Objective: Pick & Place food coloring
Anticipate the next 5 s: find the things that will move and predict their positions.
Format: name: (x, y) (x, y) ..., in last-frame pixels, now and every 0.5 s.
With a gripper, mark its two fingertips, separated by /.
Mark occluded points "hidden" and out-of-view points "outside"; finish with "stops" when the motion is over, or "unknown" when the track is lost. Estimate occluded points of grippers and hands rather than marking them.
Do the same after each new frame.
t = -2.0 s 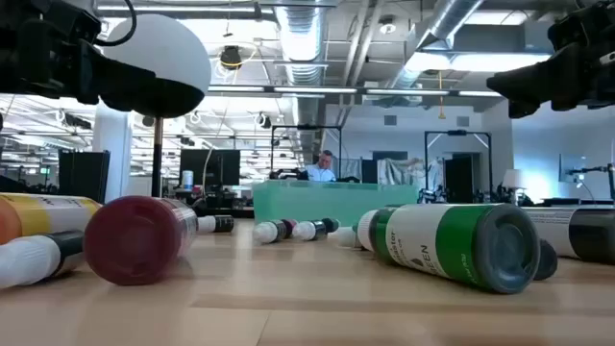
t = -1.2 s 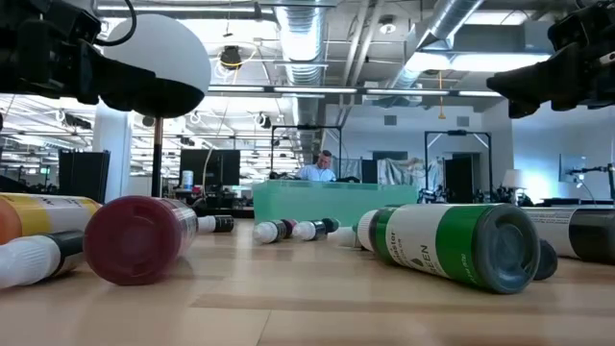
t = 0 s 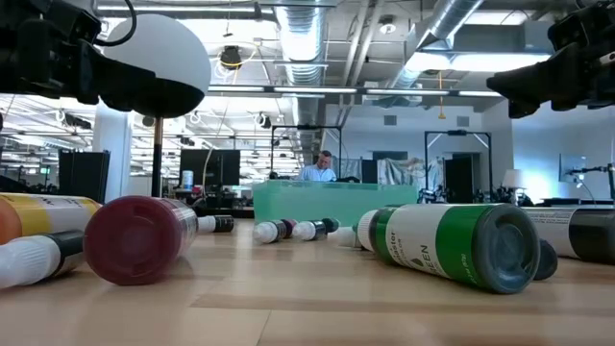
robot's left gripper: (165, 88)/(155, 82) (163, 92)/(153, 76) (164, 84)/(153, 68) (161, 69)/(148, 52) outside outside (179, 9)/outside (169, 60)/(148, 50) (173, 74)/(154, 68) stops
robot's right gripper: (494, 80)/(488, 84) (495, 51)/(488, 59) (504, 4)/(496, 13) outside outside outside/(383, 2) (400, 17)/(398, 23) (431, 47)/(429, 61) (479, 132)/(484, 138) (522, 164)/(528, 168) (541, 194)/(542, 193)

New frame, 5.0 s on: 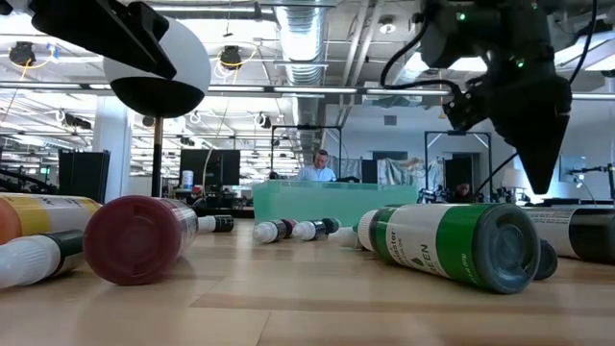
robot's right gripper: (541, 194)/(542, 193) (540, 212)/(540, 208) (553, 229)/(555, 224) (551, 235)/(553, 231) (555, 234)/(555, 232) (544, 235)/(541, 233) (544, 235)/(541, 234) (545, 235)/(543, 234) (546, 235)/(544, 234) (531, 233)/(527, 232) (489, 188)/(486, 190)

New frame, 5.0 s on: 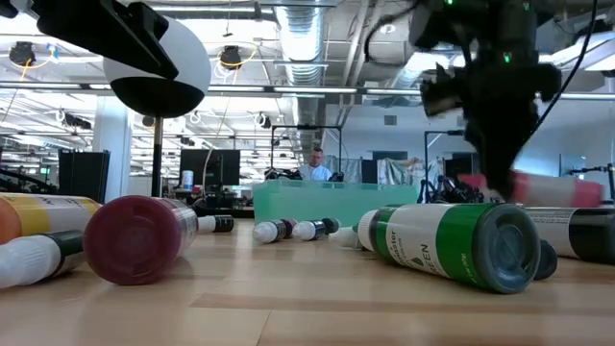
pink food coloring bottle: (538, 190) (436, 148) (381, 142) (382, 147) (400, 139) (396, 134) (370, 162) (366, 173) (361, 180) (363, 185) (364, 190)
robot's left gripper: (175, 75)/(157, 69) (176, 75)/(157, 69) (176, 75)/(157, 69) (173, 80)/(154, 75) (172, 82)/(154, 77) (181, 77)/(166, 74) stops
robot's right gripper: (489, 188)/(486, 190) (393, 119)/(393, 122) (350, 128)/(355, 128) (359, 135)/(364, 135) (396, 115)/(401, 117) (387, 106)/(393, 110) (365, 140)/(372, 144) (366, 154)/(373, 157) (356, 160)/(363, 161) (359, 162)/(366, 163) (360, 168)/(367, 169)

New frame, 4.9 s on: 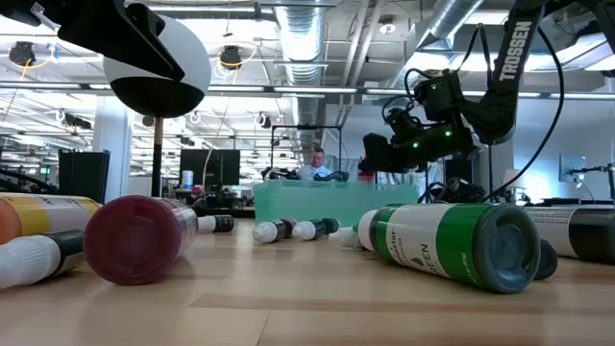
black food coloring bottle: (561, 232) (561, 232) (561, 232) (561, 232) (561, 232) (561, 232) (561, 232) (562, 232) (564, 232) (567, 232) (577, 232)
robot's right gripper: (359, 167)/(367, 168) (359, 168)/(368, 169) (356, 151)/(366, 153) (378, 111)/(385, 114) (430, 89)/(430, 103) (464, 120)/(467, 136) (475, 170)/(481, 182) (476, 189)/(483, 198) (487, 214)/(495, 216) (498, 236)/(510, 235) (526, 238)/(539, 233)

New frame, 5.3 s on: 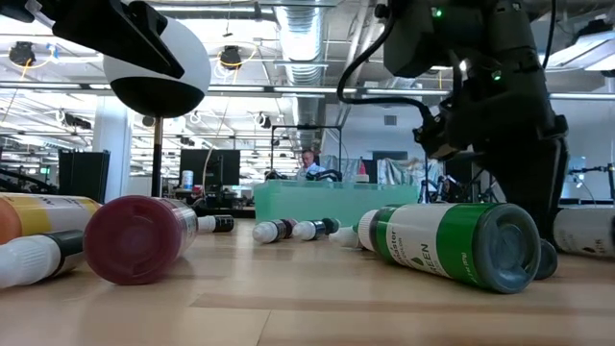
black food coloring bottle: (584, 232) (603, 232) (609, 232) stops
robot's right gripper: (537, 240)/(546, 236) (541, 240)/(540, 239) (568, 238)/(561, 239) (601, 237)/(576, 239) (602, 237)/(577, 239) (604, 247)/(579, 247) outside/(591, 253) (613, 256)/(594, 253) outside/(594, 253) outside/(590, 254) (613, 257)/(593, 254)

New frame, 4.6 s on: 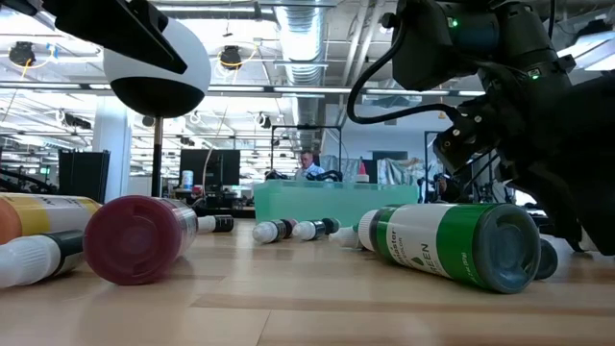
black food coloring bottle: (608, 232) (608, 232) (608, 232) (600, 222) (554, 189) (473, 109) (454, 61) (476, 82) (469, 100) (419, 115) (398, 142)
robot's right gripper: outside/(590, 254) (613, 257)/(594, 254) (613, 257)/(593, 254) (600, 254)/(582, 251) (498, 200)/(484, 203) (420, 83)/(414, 92) (423, 14)/(421, 22) (471, 37)/(470, 43) (454, 73)/(458, 80) (411, 89)/(417, 95) (377, 125)/(384, 128)

